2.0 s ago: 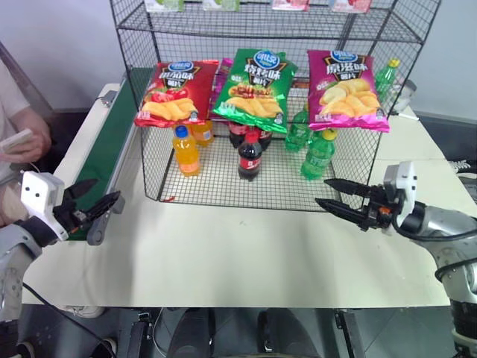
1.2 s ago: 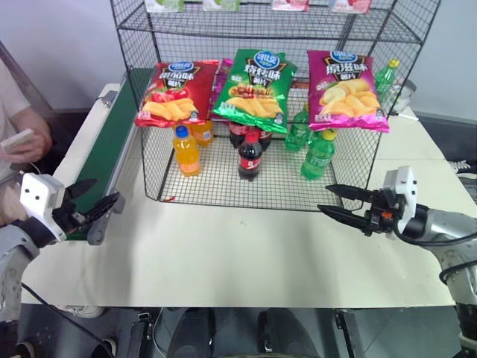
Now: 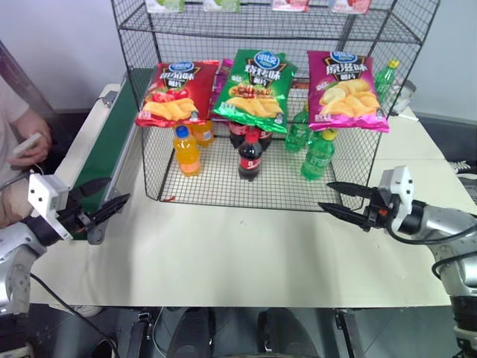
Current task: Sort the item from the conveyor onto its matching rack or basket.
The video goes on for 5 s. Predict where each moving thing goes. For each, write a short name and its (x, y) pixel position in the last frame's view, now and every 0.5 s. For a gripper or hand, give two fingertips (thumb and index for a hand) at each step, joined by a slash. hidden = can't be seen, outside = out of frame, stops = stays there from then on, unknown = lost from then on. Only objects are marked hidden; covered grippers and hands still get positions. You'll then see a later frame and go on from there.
green chip bag: (256, 90) (256, 91) (253, 93) (106, 112) (59, 100) (76, 94) (102, 93) (128, 93) (127, 102) (120, 116) (112, 131)
white smartphone: (27, 144) (36, 151) (43, 153) hidden (27, 154) (25, 156) (24, 157) (24, 158) (27, 157) (33, 153) (39, 149)
left gripper: (111, 178)/(130, 194) (113, 170)/(131, 187) (116, 166)/(135, 183) (121, 174)/(142, 189) (125, 177)/(142, 194) (125, 181)/(142, 198) (125, 183)/(142, 200) (125, 186)/(142, 203) (110, 188)/(130, 207) (87, 191)/(112, 212) (64, 193)/(93, 217)
right gripper: (326, 183)/(318, 203) (323, 185)/(315, 204) (325, 189)/(317, 207) (324, 189)/(316, 208) (320, 190)/(312, 209) (317, 191)/(309, 211) (315, 191)/(308, 211) (313, 192)/(307, 212) (302, 189)/(296, 214) (284, 186)/(280, 217) (266, 183)/(264, 220)
hand on the left: outside (205, 78)/(228, 71) (233, 75)/(251, 66) (101, 82)/(133, 79) (55, 70)/(76, 67) (77, 70)/(92, 65) (106, 80)/(120, 80) (134, 91)/(147, 94) (116, 116)/(126, 123) (76, 153)/(83, 162) (37, 189)/(40, 201)
hand on the right: (27, 139)/(12, 160) (39, 144)/(24, 163) (49, 148)/(43, 161) outside (31, 149)/(18, 170) (30, 146)/(17, 170) (30, 149)/(18, 171) (30, 152)/(18, 171) (33, 150)/(19, 170) (37, 146)/(21, 166) (42, 142)/(22, 162)

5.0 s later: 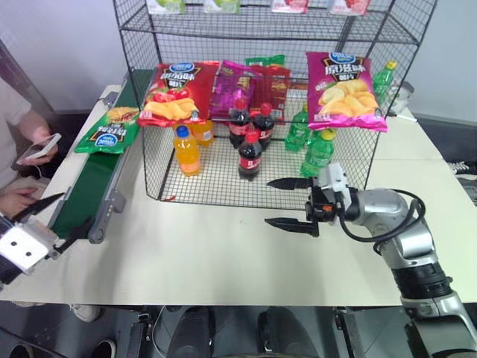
green chip bag: (112, 131) (104, 151) (89, 177) (76, 206) (71, 214) (81, 214) (112, 211) (158, 204) (195, 174) (216, 178) (236, 170)
white smartphone: (39, 149) (49, 149) (25, 156) (9, 151) hidden hidden hidden hidden hidden hidden hidden
left gripper: (64, 193)/(93, 217) (39, 210)/(61, 238) (37, 222)/(58, 244) (39, 224)/(60, 245) (56, 230)/(66, 235) (75, 223)/(80, 222) (105, 208)/(110, 208) (141, 192)/(146, 193) (167, 162)/(171, 162) (176, 163)/(182, 166) (150, 164)/(159, 178)
right gripper: (266, 183)/(264, 220) (258, 189)/(258, 226) (259, 191)/(262, 229) (260, 193)/(263, 232) (260, 189)/(262, 228) (262, 186)/(263, 222) (268, 183)/(268, 215) (269, 186)/(274, 208) (253, 183)/(259, 200) (252, 196)/(251, 208) (256, 187)/(256, 191)
hand on the left: (37, 189)/(40, 201) (28, 207)/(26, 216) (3, 224)/(7, 237) (2, 223)/(9, 235) (3, 226)/(11, 237) (4, 227)/(12, 238) outside outside outside outside outside
hand on the right: (42, 142)/(22, 162) (51, 139)/(34, 163) (24, 146)/(13, 171) (11, 140)/(2, 162) (8, 124)/(2, 137) (6, 116)/(1, 126) (7, 114)/(1, 124) (5, 116)/(1, 125) outside (5, 112)/(1, 122) (8, 111)/(1, 119)

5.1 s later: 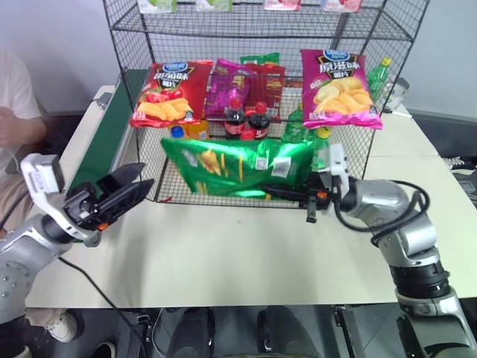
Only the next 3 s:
green chip bag: (240, 169) (257, 116) (265, 87) (268, 83) (260, 79) (257, 83) (258, 91)
left gripper: (145, 164)/(154, 181) (129, 151)/(153, 172) (140, 157)/(166, 176) (141, 160)/(169, 178) (145, 161)/(173, 180) (146, 164)/(174, 183) (133, 168)/(160, 187)
right gripper: (256, 185)/(257, 187) (286, 116)/(289, 121) (286, 92)/(285, 98) (286, 92)/(282, 97) (278, 83)/(272, 90) (267, 82)/(254, 96) (286, 124)/(271, 142)

